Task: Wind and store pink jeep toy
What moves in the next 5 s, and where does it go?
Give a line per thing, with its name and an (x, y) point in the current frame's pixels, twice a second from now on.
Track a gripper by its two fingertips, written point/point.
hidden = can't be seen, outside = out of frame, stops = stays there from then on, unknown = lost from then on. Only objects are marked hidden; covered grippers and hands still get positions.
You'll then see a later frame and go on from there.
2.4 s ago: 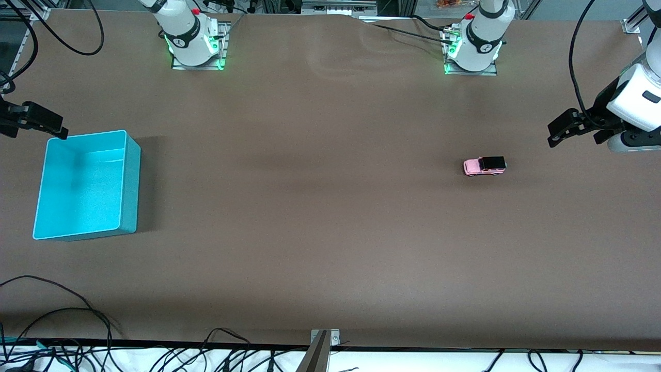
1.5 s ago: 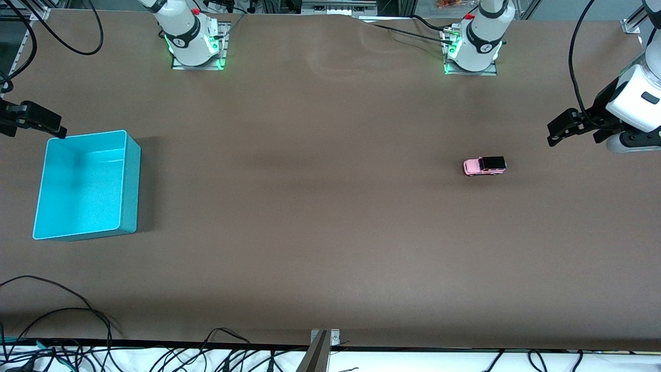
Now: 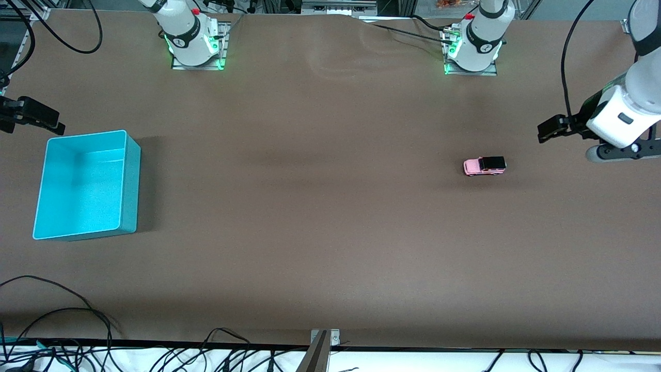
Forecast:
robot's left gripper: (541, 138)/(580, 134) (527, 155)/(562, 151) (507, 163)/(538, 160) (493, 163)/(521, 160) (487, 158)/(515, 163) (486, 151)/(507, 169) (490, 151)/(499, 175) (490, 155)/(494, 179) (490, 158)/(492, 175) (492, 164)/(493, 177) (486, 165)/(488, 178)
robot's right gripper: (15, 128)/(61, 130) (14, 128)/(60, 130) (15, 127)/(61, 129) (17, 125)/(63, 127) (20, 122)/(65, 124) (23, 121)/(68, 123) stops

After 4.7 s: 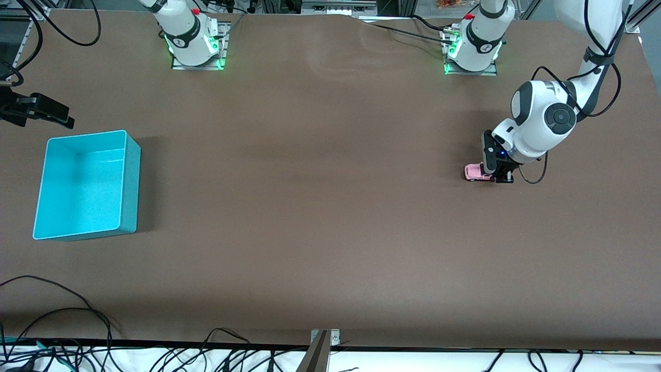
pink toy jeep: (485, 172) (483, 172) (486, 173) (517, 173) (548, 173) (549, 173) (535, 173) (475, 174) (415, 176) (332, 178) (233, 179)
robot's left gripper: (492, 165)/(493, 178) (484, 166)/(486, 179) (490, 166)/(491, 179) (518, 166)/(519, 179) (555, 166)/(557, 179) (551, 165)/(555, 179) (572, 161)/(573, 190) (622, 141)/(635, 176) (620, 162)/(639, 197) (611, 162)/(641, 193) (580, 137)/(619, 153)

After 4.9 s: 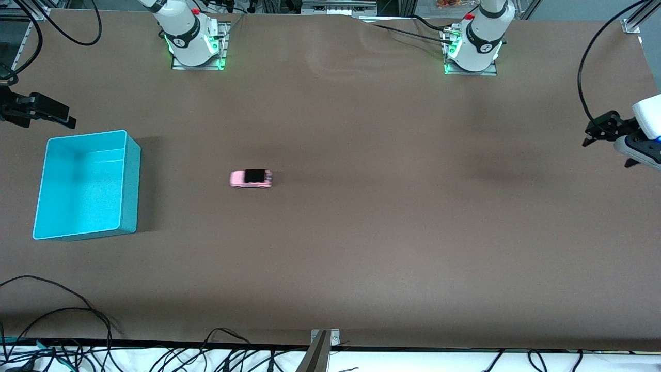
pink toy jeep: (251, 179) (169, 179) (157, 178) stops
robot's left gripper: (586, 143)/(625, 162) (576, 128)/(616, 140) (577, 127)/(618, 137) (574, 112)/(617, 118) (562, 105)/(605, 109) (555, 105)/(598, 110) stops
robot's right gripper: (31, 123)/(72, 124) (30, 123)/(72, 124) (32, 135)/(74, 136) (44, 143)/(85, 143) (59, 159)/(99, 158) (89, 173)/(125, 168) (126, 175)/(157, 161) (134, 179)/(155, 155) (145, 190)/(157, 165) (153, 186)/(161, 163) (157, 187)/(162, 171)

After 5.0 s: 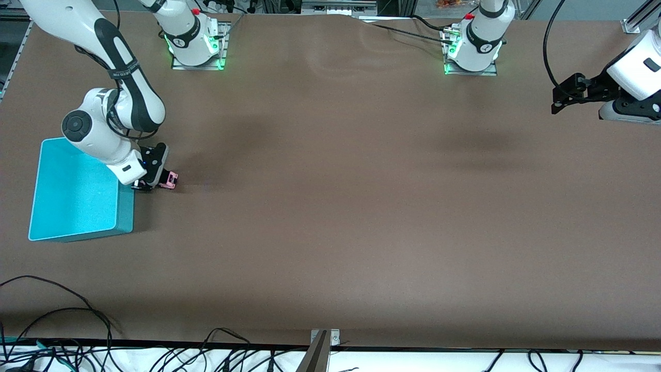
pink toy jeep: (156, 179) (146, 181) (119, 171) (103, 166) (94, 164) (98, 168) stops
robot's right gripper: (157, 187)/(162, 172) (147, 188)/(153, 173) (124, 177)/(127, 161) (100, 172)/(102, 157) (97, 170)/(99, 156) (102, 175)/(104, 161) (107, 179)/(108, 165) (96, 184)/(100, 159) (80, 174)/(96, 146) (79, 159)/(108, 137) (59, 145)/(99, 136)

